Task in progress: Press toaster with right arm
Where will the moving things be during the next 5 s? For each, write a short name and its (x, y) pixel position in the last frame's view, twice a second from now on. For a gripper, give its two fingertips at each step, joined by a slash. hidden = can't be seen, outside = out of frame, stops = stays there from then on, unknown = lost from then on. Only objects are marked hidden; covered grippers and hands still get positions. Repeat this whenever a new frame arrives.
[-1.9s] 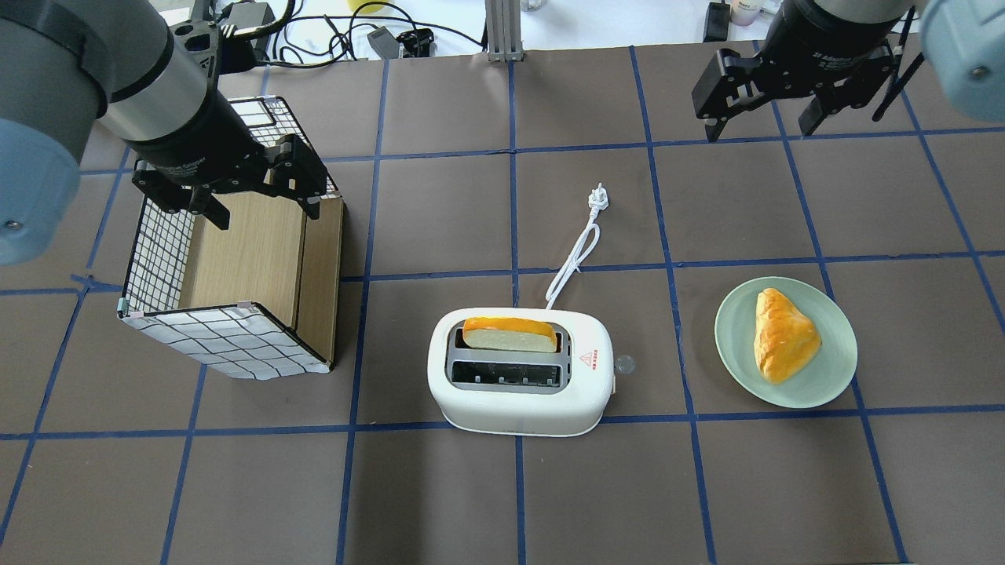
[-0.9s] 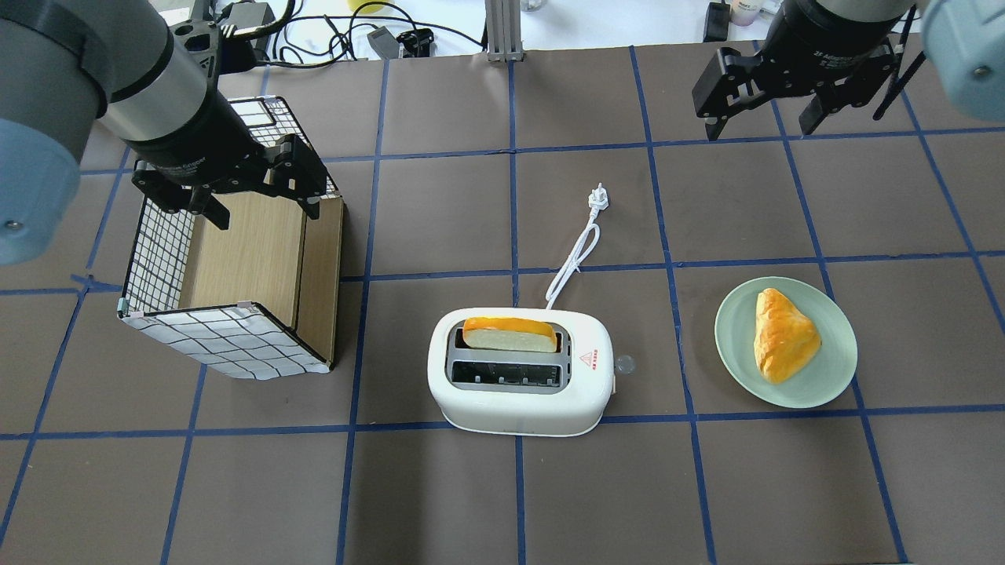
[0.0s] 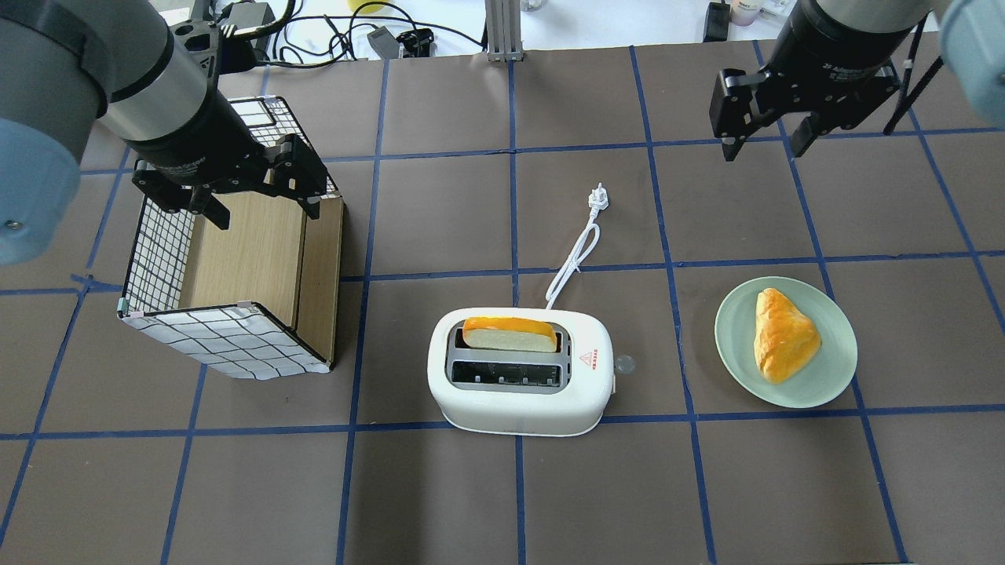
robot's right gripper: (722, 152)/(802, 148) (759, 254)/(763, 254) (727, 296)/(728, 296) (691, 321)/(691, 321) (659, 345)/(659, 345) (655, 347)/(655, 347) (642, 350)/(642, 350) (633, 353)/(633, 353) (630, 364)/(630, 364) (629, 368)/(629, 368) (628, 374)/(628, 374)

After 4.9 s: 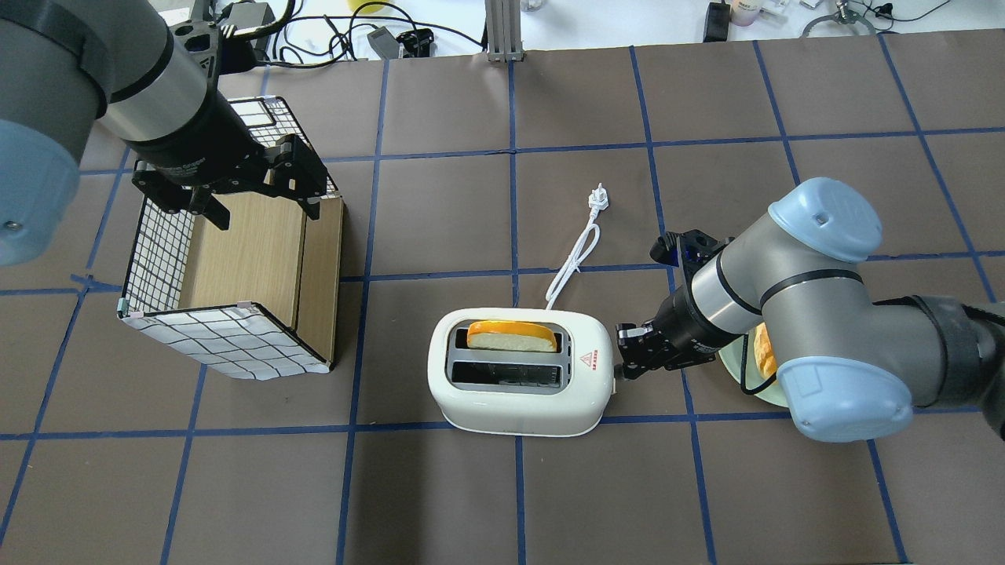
robot's right gripper: (628, 372)/(628, 372) (628, 379)/(628, 379) (653, 382)/(653, 382) (692, 376)/(693, 376) (730, 316)/(730, 316) (728, 237)/(770, 237) (715, 172)/(802, 167) (705, 147)/(793, 137) (706, 137)/(793, 125) (712, 133)/(800, 122) (732, 129)/(820, 117)

